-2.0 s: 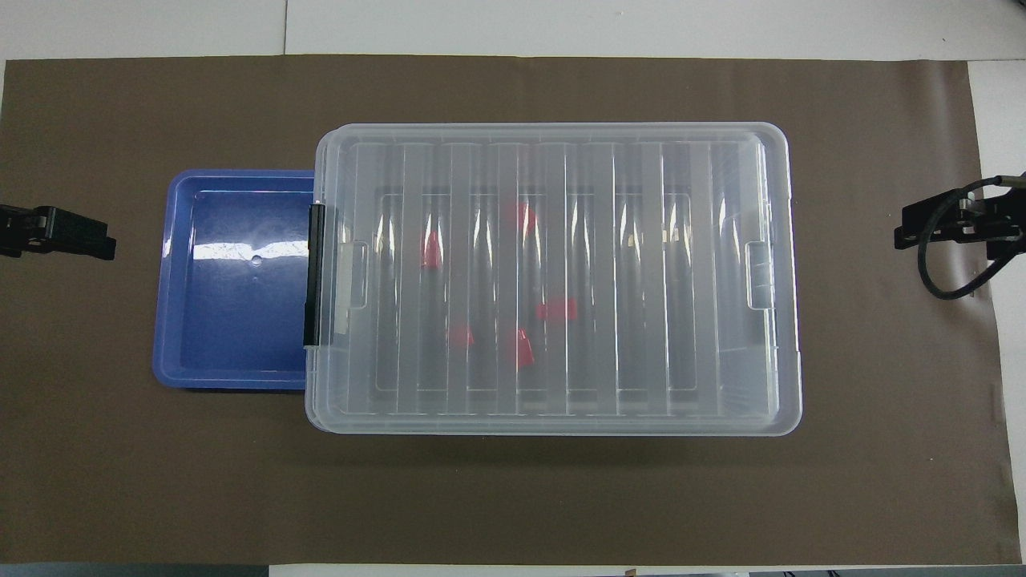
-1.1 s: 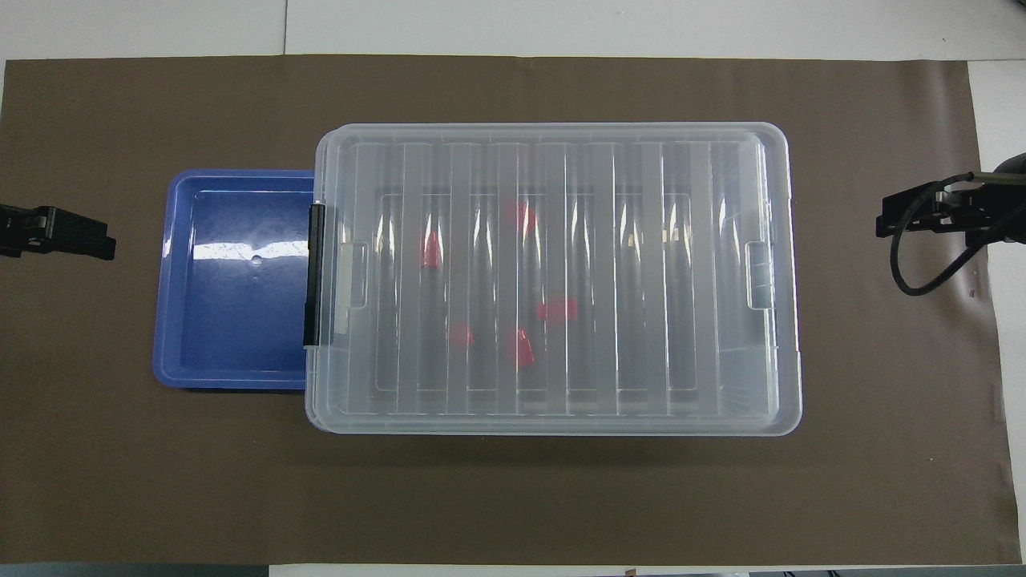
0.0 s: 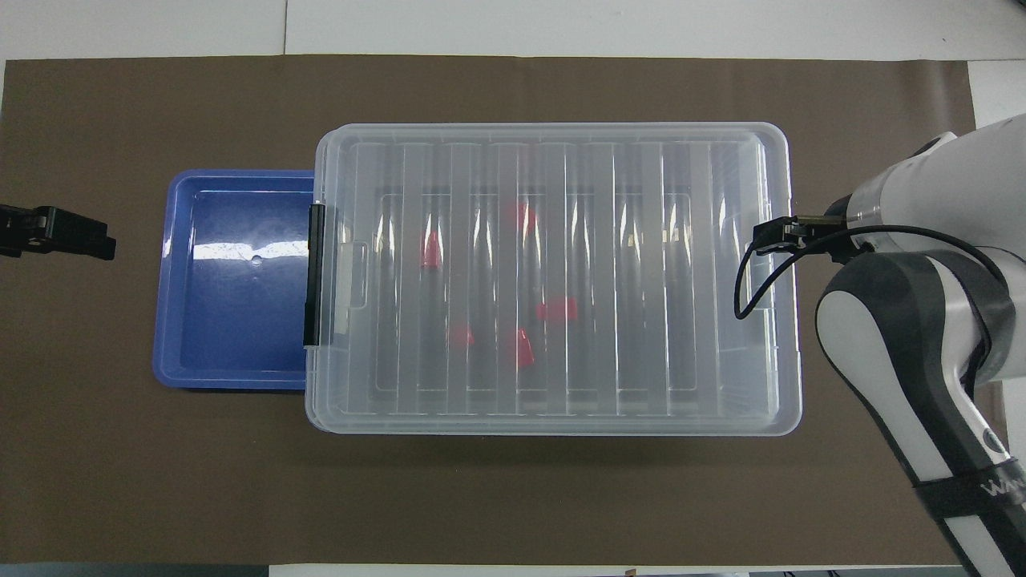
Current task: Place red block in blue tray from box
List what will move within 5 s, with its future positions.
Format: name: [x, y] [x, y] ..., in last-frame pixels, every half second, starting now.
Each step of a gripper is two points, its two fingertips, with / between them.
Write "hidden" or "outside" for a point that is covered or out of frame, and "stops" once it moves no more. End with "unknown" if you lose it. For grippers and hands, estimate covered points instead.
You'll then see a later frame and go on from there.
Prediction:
clear plastic box lid: [555, 279] [555, 279] [588, 278] [634, 279] [684, 280] [719, 280] [732, 280] stops
robot's left gripper: [99, 246]/[10, 245] [99, 246]/[10, 245] [99, 246]/[10, 245] [99, 246]/[10, 245] [99, 246]/[10, 245] [106, 243]/[18, 240] [262, 236]/[181, 229] [411, 259]/[341, 256] [454, 252]/[395, 249] [458, 255]/[404, 252] [454, 255]/[403, 253]
robot's right gripper: [832, 253]/[764, 247] [834, 262]/[768, 257] [869, 255]/[803, 255] [912, 254]/[846, 258] [969, 258]/[903, 266] [999, 262]/[932, 272] [1018, 260]/[950, 271] [1024, 261]/[958, 272] outside/[970, 260] [996, 238]/[917, 245] [968, 250]/[886, 253]

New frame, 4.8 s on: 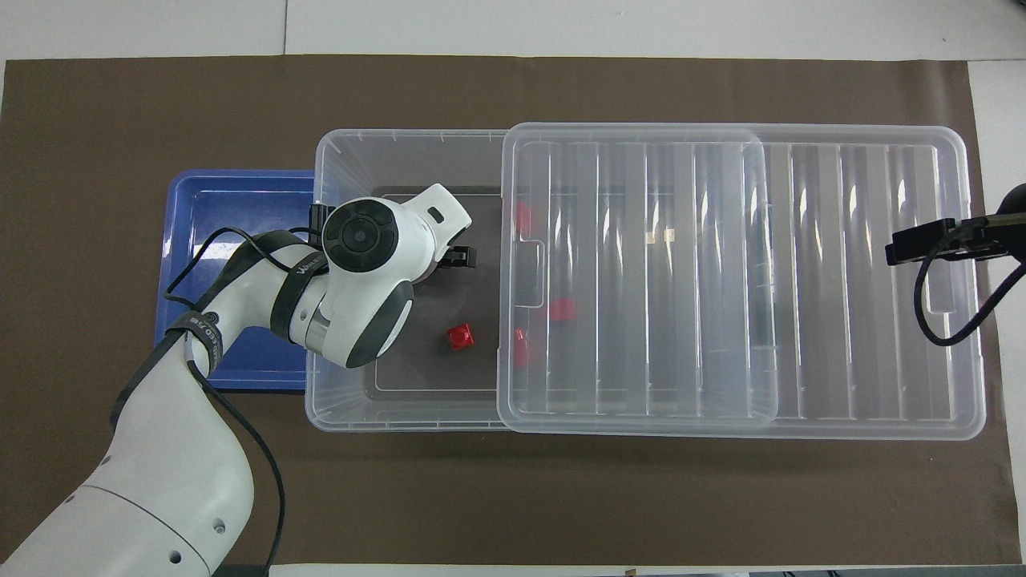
clear plastic box lid: [739, 280] [739, 280] [739, 280] [739, 280] [739, 280] [739, 280] [710, 278] [663, 276] [609, 276] [578, 277] [563, 277]
red block: hidden hidden hidden [337, 240] [261, 244] [239, 251] [245, 260] stops
robot's left gripper: [455, 253]/[402, 250] [440, 252]/[415, 252] [429, 241]/[407, 242] [344, 242]/[319, 244] [257, 244]/[232, 244] [247, 259]/[225, 259] [253, 266]/[233, 266] [264, 269]/[220, 266] [229, 249]/[161, 245] [172, 232]/[88, 225] [137, 228]/[48, 223]
robot's right gripper: [976, 249]/[895, 254] [958, 250]/[877, 253] [967, 248]/[906, 250] [1014, 268]/[1013, 269] [1016, 270]/[1015, 270] [992, 275]/[991, 275] [941, 269]/[941, 268] [896, 264]/[895, 264] [844, 262]/[843, 262] [814, 263]/[813, 263] [800, 265]/[799, 265]

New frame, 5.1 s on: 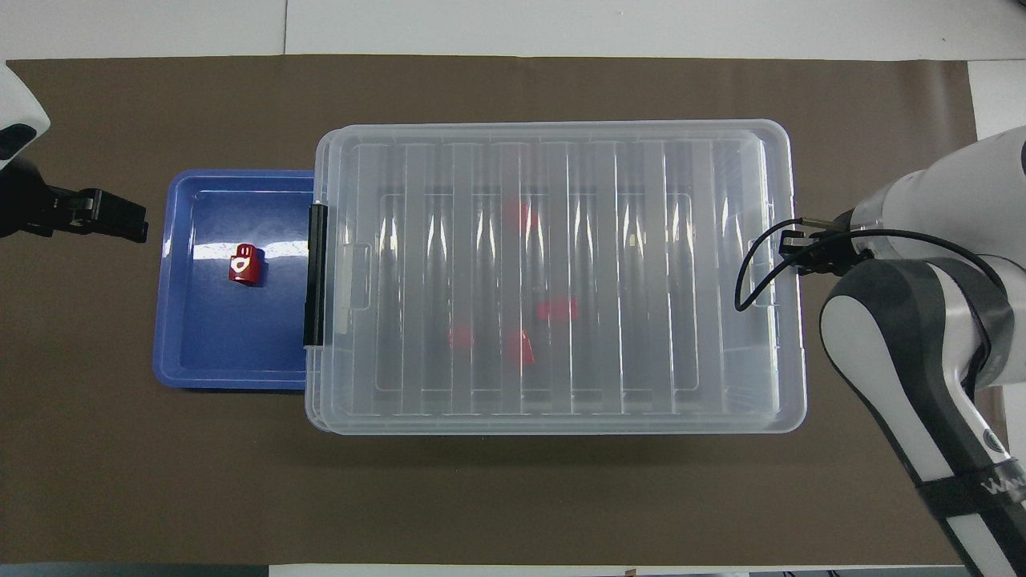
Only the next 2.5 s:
robot's left gripper: [130, 229]/[41, 225] [134, 235]/[48, 231] [127, 231]/[39, 227] [128, 242]/[40, 238] [131, 249]/[43, 246] [131, 250]/[44, 246]
robot's right gripper: [799, 265]/[798, 265] [792, 267]/[792, 267] [816, 263]/[815, 263] [922, 261]/[920, 261] [989, 266]/[927, 256] [1002, 261]/[919, 253]

